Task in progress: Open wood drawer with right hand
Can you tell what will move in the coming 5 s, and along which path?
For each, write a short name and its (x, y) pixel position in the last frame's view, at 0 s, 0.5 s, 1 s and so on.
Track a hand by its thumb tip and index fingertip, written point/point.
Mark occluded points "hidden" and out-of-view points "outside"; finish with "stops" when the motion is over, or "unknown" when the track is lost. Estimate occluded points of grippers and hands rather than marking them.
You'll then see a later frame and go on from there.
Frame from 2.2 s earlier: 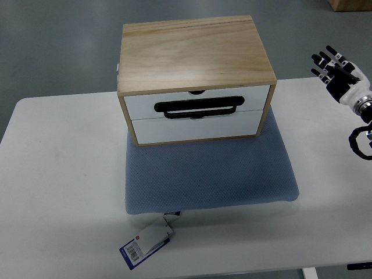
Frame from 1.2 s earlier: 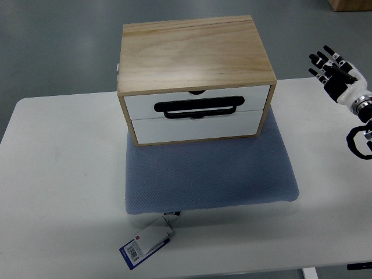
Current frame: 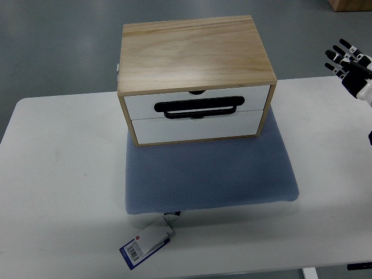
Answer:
black and white robot hand: (341, 63)/(341, 40) (331, 42)/(334, 16) (301, 47)/(291, 11) (271, 80)/(244, 40) (251, 89)/(217, 49) (236, 84)/(199, 46) (226, 83)/(187, 47) (223, 95)/(187, 67) (221, 120)/(187, 99) (212, 130)/(181, 105) (209, 132)/(180, 106)

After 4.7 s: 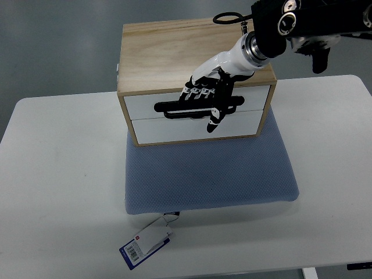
white drawer with black handle: (198, 103) (198, 103) (198, 103) (199, 108) (201, 115) (201, 118) stops
black and white robot hand: (209, 131)/(179, 105) (209, 133)/(181, 106) (210, 137)/(184, 108) (218, 147)/(189, 121) (227, 158)/(194, 136) (231, 163)/(196, 142) (233, 166)/(197, 145) (235, 168)/(198, 146) (236, 153)/(197, 127) (239, 100)/(197, 66) (278, 41)/(246, 1)

